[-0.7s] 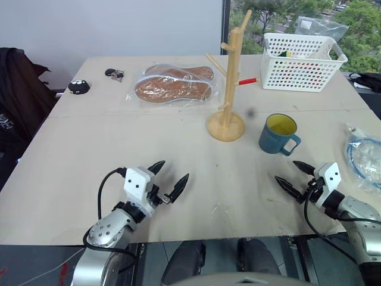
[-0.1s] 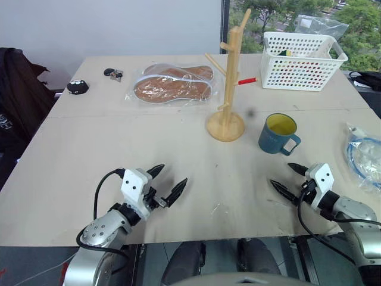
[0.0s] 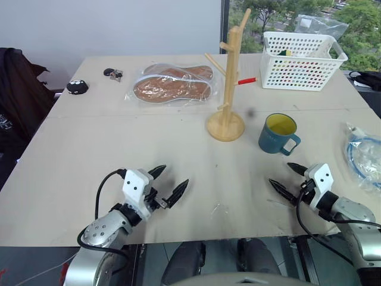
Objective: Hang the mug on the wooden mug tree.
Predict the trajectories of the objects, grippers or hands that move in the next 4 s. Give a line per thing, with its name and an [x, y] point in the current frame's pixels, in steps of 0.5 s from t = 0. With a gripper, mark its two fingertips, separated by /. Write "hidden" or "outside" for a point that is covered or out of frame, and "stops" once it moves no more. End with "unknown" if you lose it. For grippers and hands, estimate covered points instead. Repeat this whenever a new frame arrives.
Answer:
blue mug with yellow interior: [278, 134] [276, 133] [275, 134] [274, 140] [277, 130] [275, 104] [263, 96] [253, 95] [240, 102]
left gripper: [167, 165]/[189, 179] [191, 149]/[207, 173] [208, 140]/[220, 169] [206, 134]/[220, 163] [207, 124]/[225, 150] [200, 106]/[226, 126] [186, 96]/[219, 113] [188, 99]/[220, 117] [189, 99]/[221, 117]
right gripper: [287, 163]/[268, 179] [303, 151]/[279, 158] [309, 144]/[284, 145] [299, 142]/[287, 144] [292, 119]/[289, 122] [280, 81]/[280, 84] [258, 69]/[259, 75] [251, 56]/[252, 73] [250, 36]/[248, 74]

